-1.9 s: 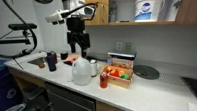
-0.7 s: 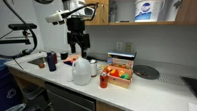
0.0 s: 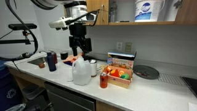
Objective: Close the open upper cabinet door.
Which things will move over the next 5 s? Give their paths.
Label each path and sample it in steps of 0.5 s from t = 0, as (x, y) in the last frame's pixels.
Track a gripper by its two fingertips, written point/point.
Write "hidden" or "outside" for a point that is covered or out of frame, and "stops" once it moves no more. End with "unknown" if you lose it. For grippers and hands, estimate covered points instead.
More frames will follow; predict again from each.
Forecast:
gripper: (86, 60)/(76, 56) (96, 61)/(86, 56) (116, 48)/(102, 44) (142, 33)/(120, 31) (194, 14)/(149, 19) outside/(196, 8) outside outside outside outside outside

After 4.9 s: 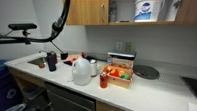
wooden cabinet door with metal handle: (188, 12) (188, 12) (188, 12) (188, 12) (187, 12) (185, 11) (177, 11) (167, 12) (160, 12) (159, 12) (159, 12)

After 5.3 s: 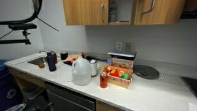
wooden cabinet door with metal handle: (159, 12) (158, 12) (153, 12) (149, 12) (146, 12) stops
gripper: outside outside outside (124, 4)/outside (116, 7)/(98, 0) (112, 9)/(96, 3) (112, 10)/(96, 4) (110, 11)/(95, 6) (110, 14)/(97, 12) (117, 14)/(106, 15) (117, 9)/(106, 10)

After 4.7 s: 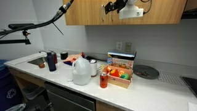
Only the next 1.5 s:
gripper: (117, 12)/(106, 13) (118, 5)/(107, 6) outside outside

